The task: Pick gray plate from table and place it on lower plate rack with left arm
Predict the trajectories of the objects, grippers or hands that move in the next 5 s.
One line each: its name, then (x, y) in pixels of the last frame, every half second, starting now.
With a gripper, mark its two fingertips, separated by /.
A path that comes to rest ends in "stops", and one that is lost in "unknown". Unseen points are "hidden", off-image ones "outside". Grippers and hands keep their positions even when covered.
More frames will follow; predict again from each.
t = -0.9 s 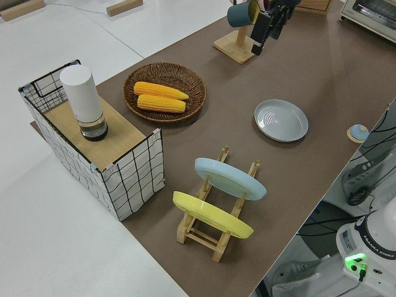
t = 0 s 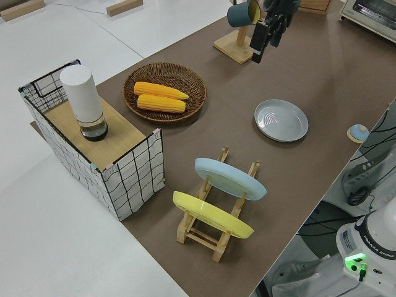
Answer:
gray plate: (282, 120) (282, 120) (282, 120) (282, 120) (282, 120) (282, 120) (280, 119) (278, 118) (275, 115) (267, 103) (259, 97)
black robot gripper: (256, 62)/(274, 46) (255, 85)/(272, 68) (257, 104)/(272, 86) (259, 122)/(273, 104) (261, 138)/(273, 121) (263, 142)/(273, 125) (264, 140)/(271, 127) (265, 136)/(269, 128) (265, 131)/(267, 127) (259, 116)/(261, 112) (252, 105)/(254, 102)

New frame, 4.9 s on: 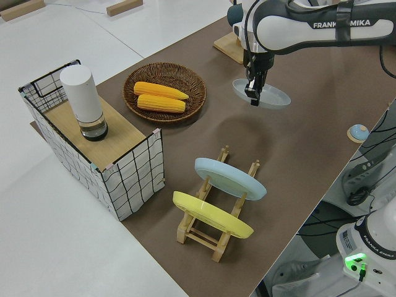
gray plate: (262, 94) (251, 105) (241, 116) (241, 129) (250, 143) (250, 148) (246, 149) stops
black robot gripper: (254, 105)/(256, 101) (247, 107)/(248, 104) (239, 110)/(241, 107) (241, 118)/(243, 114) (251, 129)/(252, 125) (250, 132)/(252, 125) (245, 132)/(249, 121) (244, 126)/(249, 113) (249, 106)/(255, 92) (254, 79)/(260, 64) (255, 57)/(263, 41)

